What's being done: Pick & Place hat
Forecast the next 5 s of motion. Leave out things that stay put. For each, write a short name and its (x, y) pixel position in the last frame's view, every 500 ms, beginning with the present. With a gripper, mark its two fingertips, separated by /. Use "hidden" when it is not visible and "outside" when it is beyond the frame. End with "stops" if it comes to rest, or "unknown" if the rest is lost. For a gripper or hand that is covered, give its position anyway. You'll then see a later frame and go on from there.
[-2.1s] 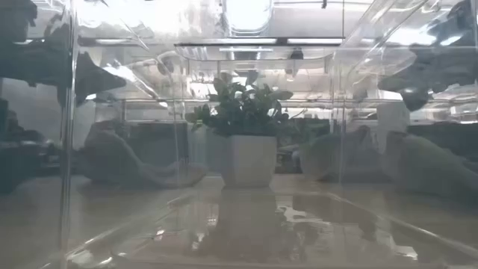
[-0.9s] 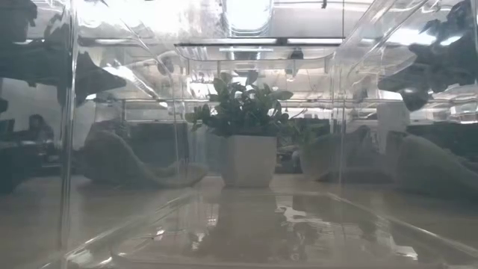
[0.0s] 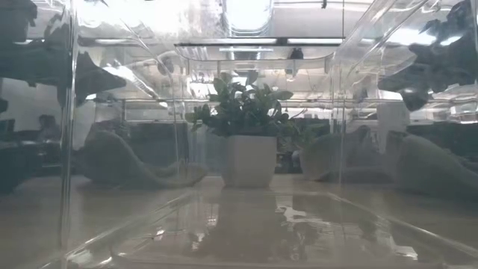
light gray baseball cap: (437, 166) (437, 166) (437, 166) (437, 166) (437, 166) (437, 166) (437, 166) (437, 166) (434, 166) (419, 167) (403, 164)
robot's left gripper: (123, 82)/(123, 82) (123, 82)/(123, 82) (120, 39)/(120, 39) (114, 23)/(114, 23) (115, 25)/(115, 25) stops
robot's right gripper: (380, 86)/(380, 86) (379, 82)/(379, 82) (369, 37)/(369, 37) (382, 19)/(382, 19) (455, 4)/(476, 19) outside outside outside outside outside outside

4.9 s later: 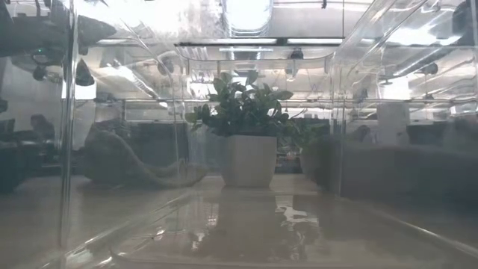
light gray baseball cap: (400, 170) (386, 113) (325, 19) (291, 3) (238, 41) (223, 91) (224, 99) (222, 151) (223, 155) stops
robot's right gripper: outside outside (386, 10)/(386, 10) (309, 2)/(309, 2) (259, 53)/(260, 53) (246, 81)/(247, 81) (250, 86)/(250, 87) (244, 84)/(255, 93) (249, 64)/(264, 78) (318, 53)/(338, 65) (364, 49)/(392, 63)

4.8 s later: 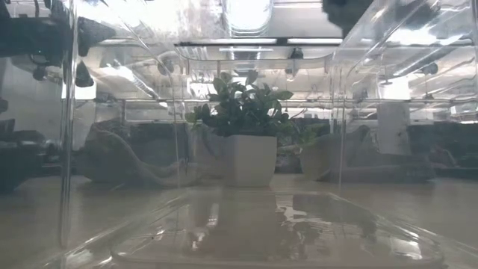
brown baseball cap: (353, 158) (353, 158) (353, 158) (353, 158) (351, 158) (329, 126) (319, 55) (287, 36) (245, 71) (226, 98) (224, 120)
robot's right gripper: (355, 44)/(378, 58) (368, 80)/(396, 96) (364, 152)/(391, 168) (347, 160)/(369, 176) (362, 173)/(370, 178) (357, 129)/(358, 129) (358, 43)/(358, 43) (312, 22)/(313, 22) (263, 64)/(263, 64) (245, 90)/(245, 90) (249, 94)/(249, 94)

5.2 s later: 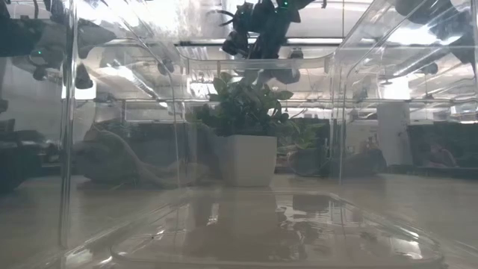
olive green baseball cap: (134, 161) (134, 161) (134, 161) (134, 161) (134, 161) (134, 161) (134, 161) (134, 161) (93, 149) (104, 70) (141, 36)
robot's left gripper: (115, 35)/(115, 35) (115, 35)/(115, 35) (122, 40)/(121, 37) (131, 16)/outside (146, 43)/(142, 31) (127, 82)/(109, 79) (130, 123)/(109, 127) (132, 146)/(117, 152) (99, 118)/(99, 118) (109, 28)/(108, 28) outside
robot's right gripper: (246, 92)/(251, 95) (232, 71)/(250, 84) (228, 41)/(245, 57) (233, 33)/(248, 50) (235, 30)/(248, 47) (239, 24)/(251, 41) (239, 24)/(251, 41) (239, 23)/(251, 40) (238, 19)/(249, 37) outside/(235, 9) outside/(218, 18)

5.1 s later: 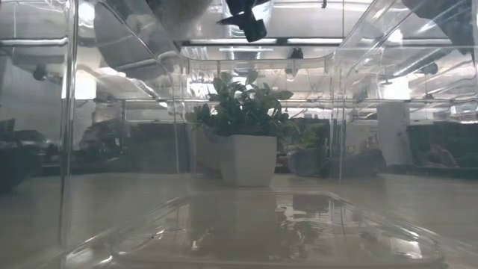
olive green baseball cap: (149, 31) (160, 30) (166, 26) (171, 16) (184, 18) (200, 32) (213, 54) (223, 89) (226, 117) (226, 123) (226, 123)
robot's right gripper: outside/(215, 20) (203, 0)/(212, 21) (202, 12)/(202, 13) (205, 7)/(205, 8) (216, 13)/(216, 13) (245, 31)/(245, 31) (244, 33)/(244, 33) (248, 57)/(249, 57) (248, 90)/(249, 90) (240, 81)/(246, 84) (242, 87)/(250, 92)

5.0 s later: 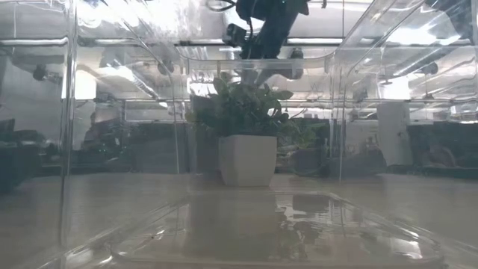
black baseball cap: (335, 161) (335, 161) (335, 161) (335, 161) (335, 161) (335, 161) (335, 161) (335, 161) (335, 161) (316, 128) (308, 51)
robot's right gripper: (242, 87)/(250, 92) (249, 68)/(267, 77) (292, 72)/(308, 76) (252, 4)/(265, 17) (314, 42)/(328, 58) (347, 106)/(363, 120) (350, 131)/(365, 143) (341, 153)/(356, 165) (342, 160)/(348, 165) (329, 122)/(329, 122) (334, 46)/(334, 46)

